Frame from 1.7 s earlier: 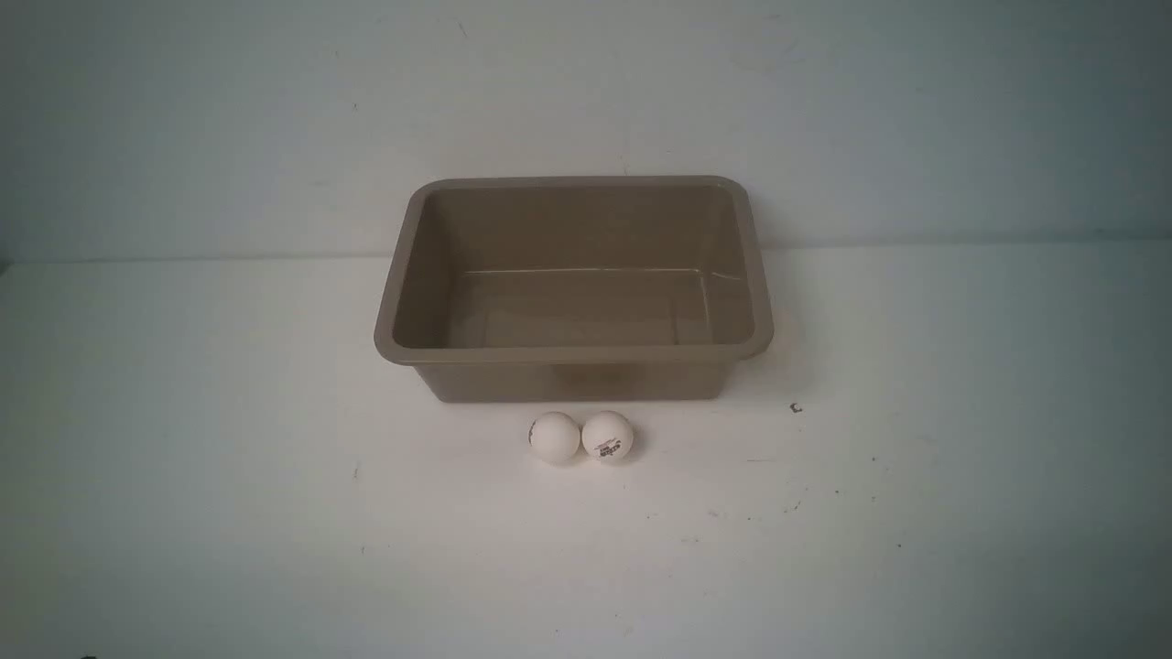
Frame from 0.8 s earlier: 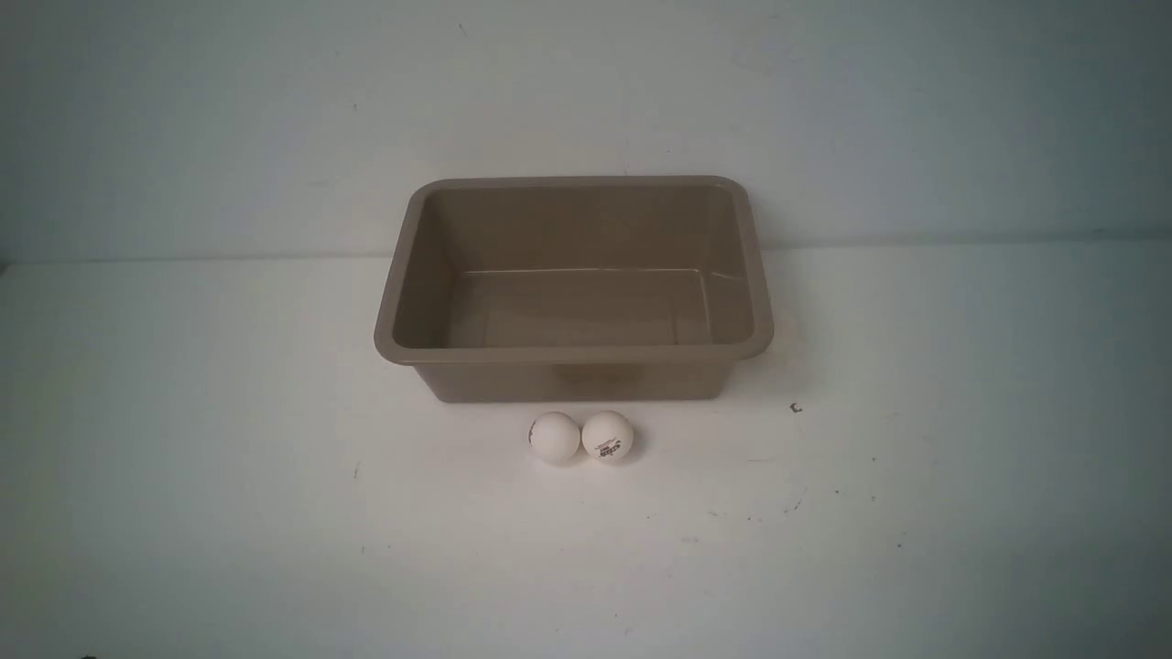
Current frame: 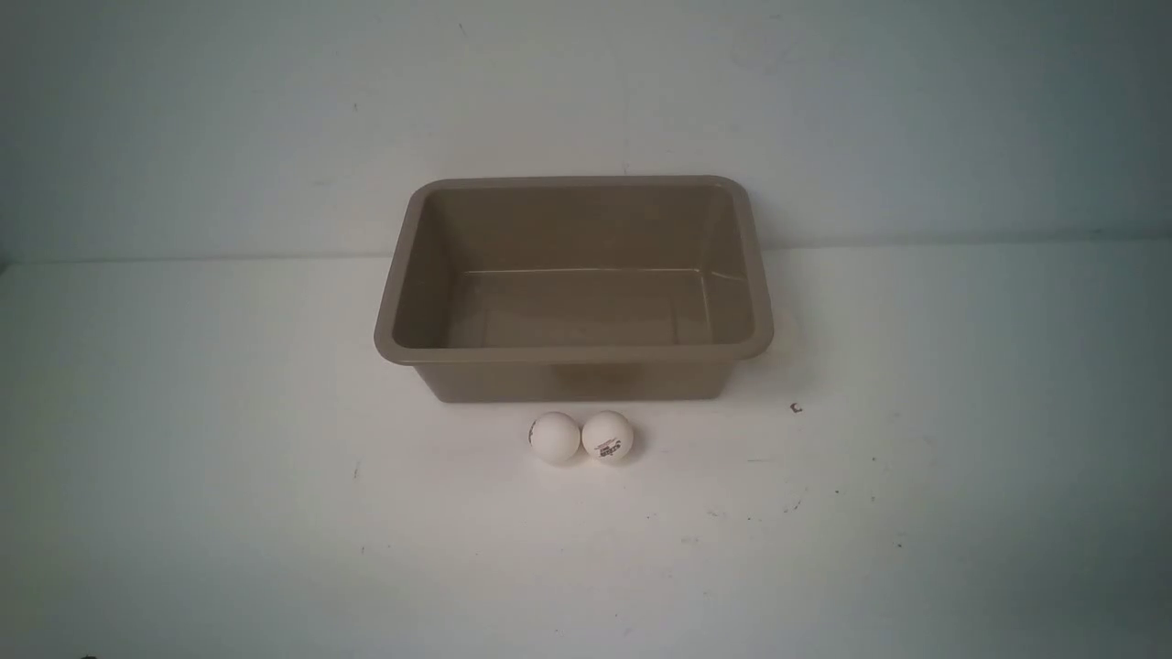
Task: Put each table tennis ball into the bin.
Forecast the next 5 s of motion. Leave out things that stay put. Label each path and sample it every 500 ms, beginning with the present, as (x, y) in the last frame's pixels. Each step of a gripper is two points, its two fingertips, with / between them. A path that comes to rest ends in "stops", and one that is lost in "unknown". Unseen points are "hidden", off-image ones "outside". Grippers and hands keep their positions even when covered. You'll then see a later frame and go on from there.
robot's left gripper: outside outside outside outside/(76, 629) (1, 587)/(66, 571) (37, 509)/(120, 523) (71, 457)/(149, 483) (105, 426)/(176, 451) (85, 369)/(159, 395) (87, 372)/(161, 399) (95, 370)/(168, 397)
robot's right gripper: outside outside outside outside outside outside (1065, 421)/(1132, 370) (961, 307)/(1011, 272) (916, 283)/(949, 247) (838, 317)/(863, 287) (784, 322)/(803, 294)

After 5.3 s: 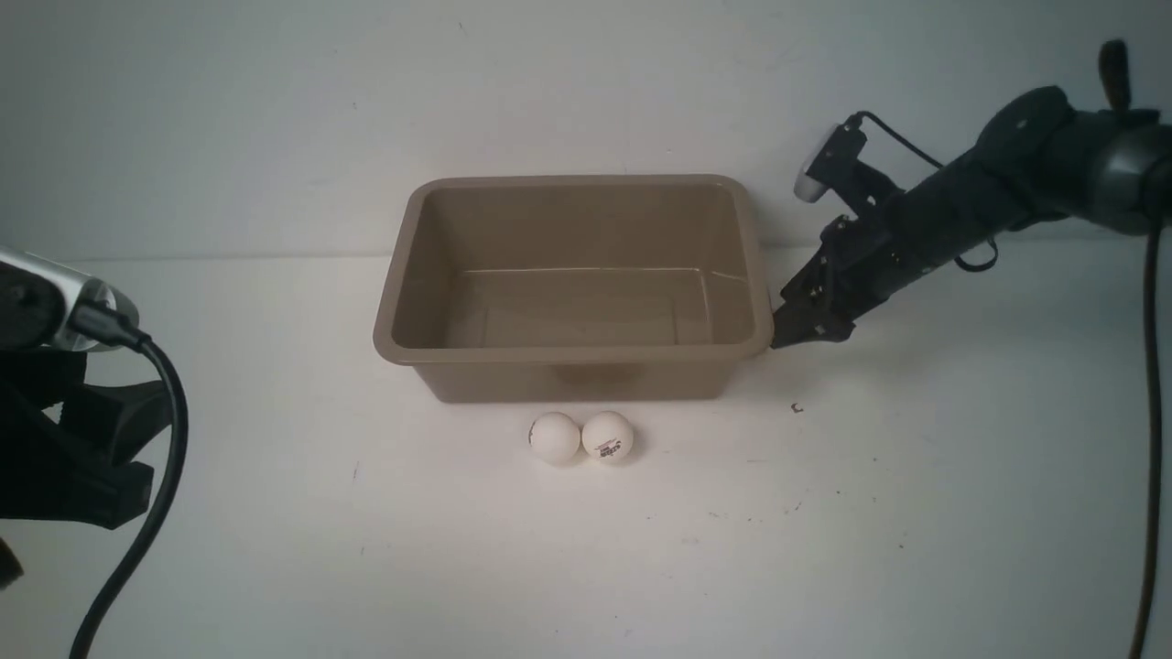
white table tennis ball: (775, 331) (775, 331) hidden hidden (709, 192) (695, 272) (685, 318) (682, 304) (680, 306) stops
robot's left gripper: (95, 370)/(168, 397) (96, 370)/(168, 397) (96, 370)/(168, 397) (99, 374)/(171, 402) (101, 379)/(173, 407) (106, 388)/(177, 416) stops
robot's right gripper: (766, 337)/(783, 305) (767, 358)/(785, 328) (767, 329)/(785, 305) (773, 287)/(791, 264) (734, 187)/(752, 162) (685, 258)/(701, 233) (716, 158)/(745, 110) (765, 185)/(791, 136) (762, 261)/(796, 221) (686, 459)/(718, 415) (639, 445)/(676, 398)

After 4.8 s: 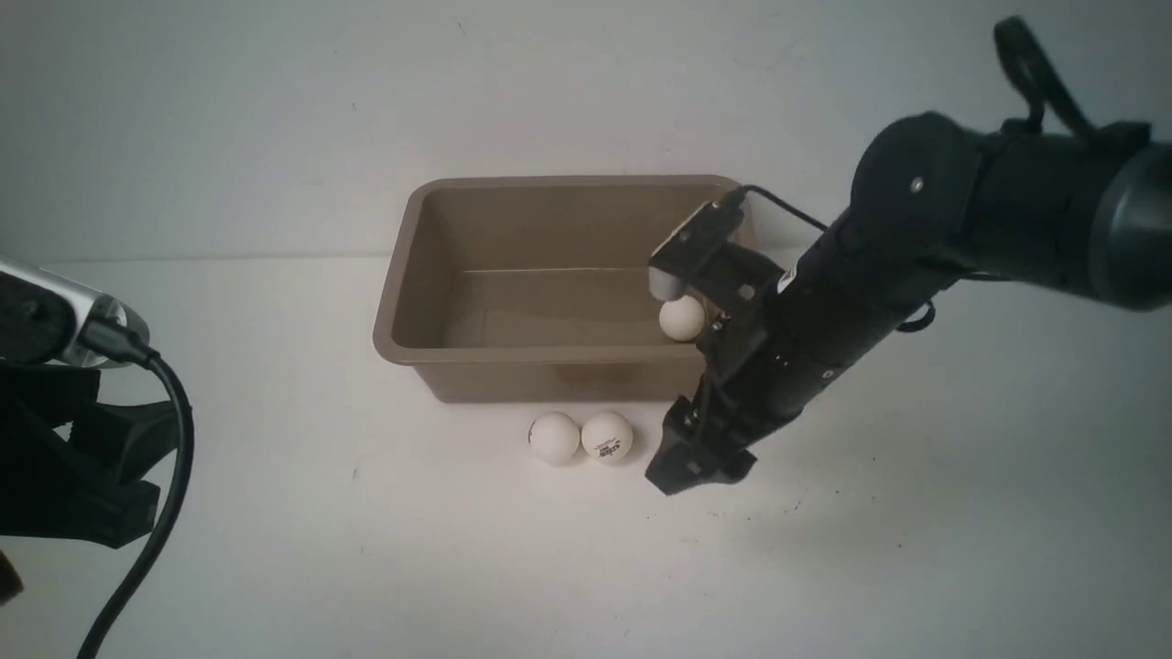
robot's right gripper: (663, 480)/(695, 431) (615, 449)/(657, 408) (615, 405)/(657, 358) (785, 225)/(850, 159) (816, 420)/(878, 364) (738, 459)/(795, 415) (682, 399)/(739, 361) (613, 454)/(664, 417) (580, 442)/(629, 408) (572, 449)/(620, 418) (578, 421)/(613, 400)

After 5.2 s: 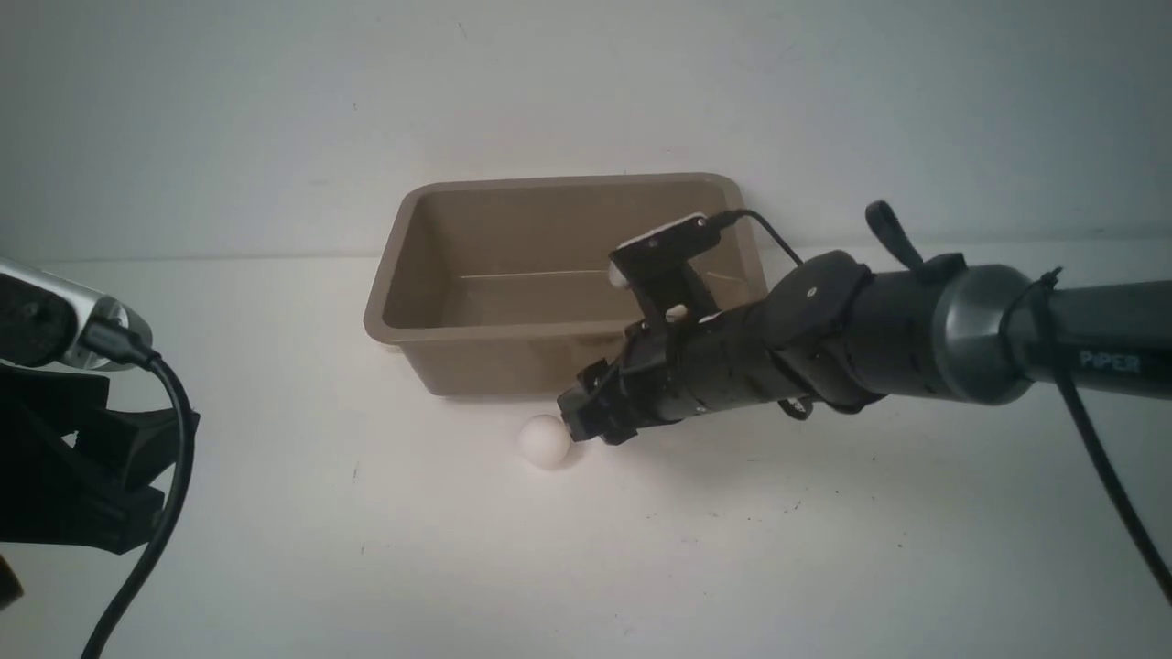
white table tennis ball: (679, 313) (683, 269) (679, 260) stops
white table tennis ball: hidden hidden (619, 362) (625, 351) (632, 341) (560, 333) (502, 326) (468, 327) (460, 328) (463, 326) hidden
white table tennis ball: (544, 441) (540, 441) (538, 443) (537, 443) (535, 443) (535, 443) (535, 443) (536, 443) (545, 443) (621, 450) (605, 325)
robot's left gripper: (116, 398)/(185, 426) (116, 398)/(185, 426) (116, 398)/(185, 426) (117, 397)/(187, 425) (136, 392)/(204, 417) (379, 401)/(423, 437) (467, 436)/(511, 471) (499, 422)/(543, 446) (530, 449)/(574, 474) (596, 466)/(625, 484) (616, 341)/(640, 367)
robot's right gripper: (569, 407)/(604, 387) (579, 442)/(611, 416) (599, 380)/(630, 346) (636, 289)/(668, 259) (609, 219)/(664, 173) (634, 74)/(702, 5) (673, 70)/outside (673, 88)/(743, 16) (673, 89)/(743, 18) (673, 94)/(742, 23) (673, 104)/(741, 33)

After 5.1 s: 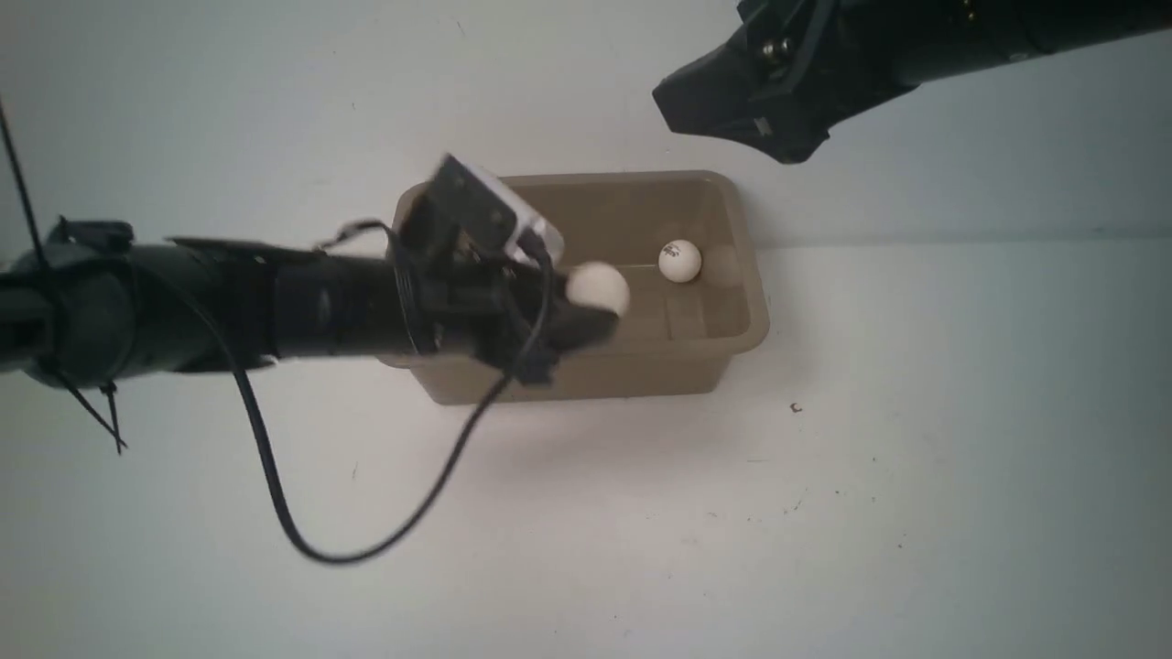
white table tennis ball: (597, 293) (505, 291) (523, 323) (557, 307) (556, 294) (553, 293) (557, 300) (561, 308) (557, 317) (553, 329) (550, 341)
white table tennis ball: hidden hidden hidden hidden hidden hidden hidden (308, 190) (431, 210) (495, 255) (502, 305)
robot's left gripper: (580, 294)/(606, 319) (486, 266)/(512, 295) (351, 165)/(407, 203) (256, 165)/(301, 207) (280, 262)/(306, 295) (370, 302)/(388, 329) (392, 308)/(416, 333) (289, 213)/(314, 233) (510, 211)/(530, 239) (472, 177)/(527, 214) outside/(485, 3)
robot's right gripper: (673, 105)/(741, 34) (672, 107)/(742, 42) (673, 127)/(741, 62) (674, 132)/(742, 66) (674, 140)/(742, 79) (677, 168)/(743, 107) (679, 177)/(744, 116) (687, 213)/(747, 151) (694, 210)/(752, 148) (876, 38)/outside outside

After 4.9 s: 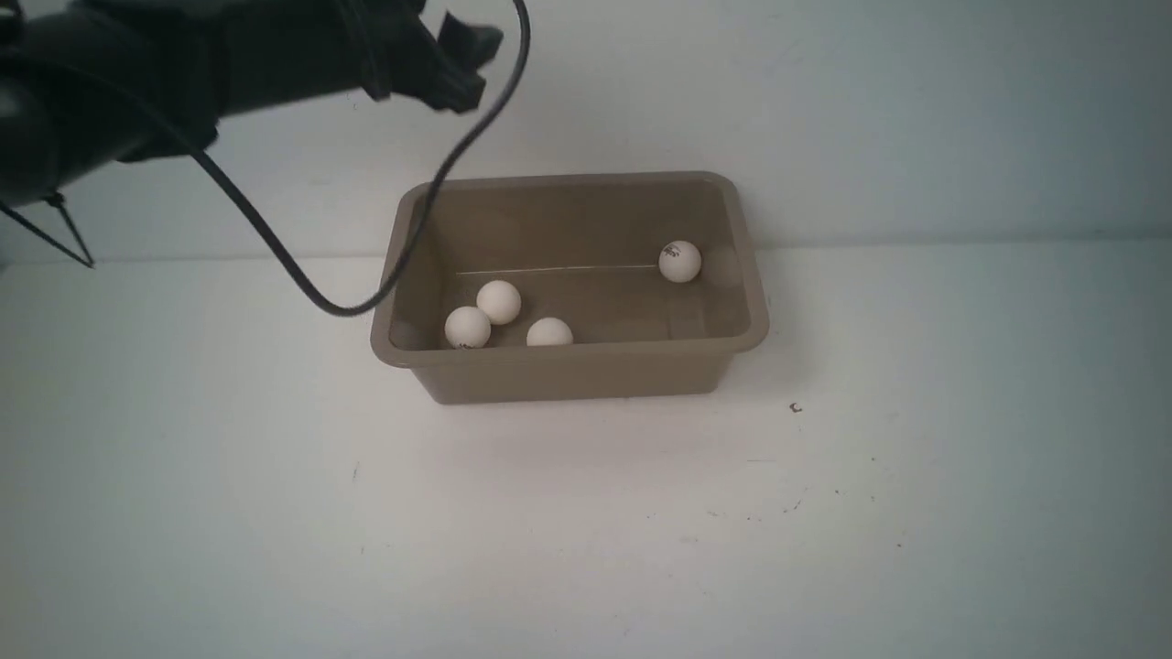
white table tennis ball: (498, 302) (518, 316) (526, 322) stops
robot's left gripper: outside/(491, 32) outside outside/(549, 14) outside/(554, 18) outside/(555, 17) outside outside outside outside outside (12, 573)/(117, 600)

